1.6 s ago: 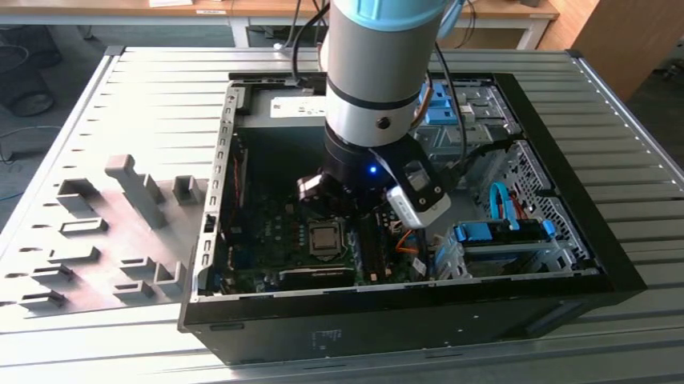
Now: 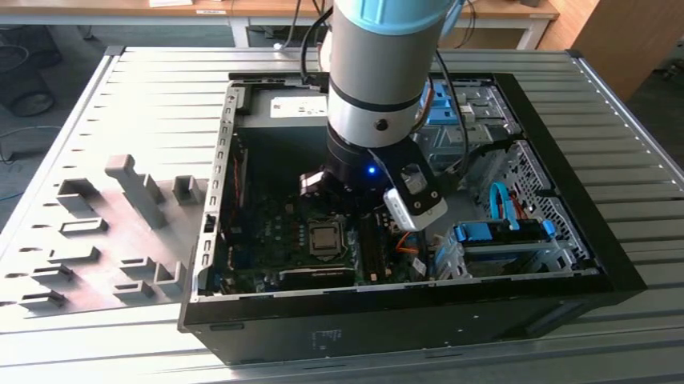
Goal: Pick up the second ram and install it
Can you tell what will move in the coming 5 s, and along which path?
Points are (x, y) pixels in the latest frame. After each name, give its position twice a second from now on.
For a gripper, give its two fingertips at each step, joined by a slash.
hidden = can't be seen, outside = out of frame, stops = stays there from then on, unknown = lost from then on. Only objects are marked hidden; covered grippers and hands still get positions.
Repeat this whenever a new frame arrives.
RAM stick: (354, 238) (355, 238) (357, 238) (359, 238) (366, 238) (374, 239) (380, 239) (380, 240) stops
gripper: (358, 226)/(355, 226) (359, 225)/(356, 226) (363, 226)/(360, 226) (364, 226)/(362, 226) (365, 226)/(362, 226) (373, 225)/(370, 226) (381, 226)/(378, 226) (384, 227)/(381, 228) stops

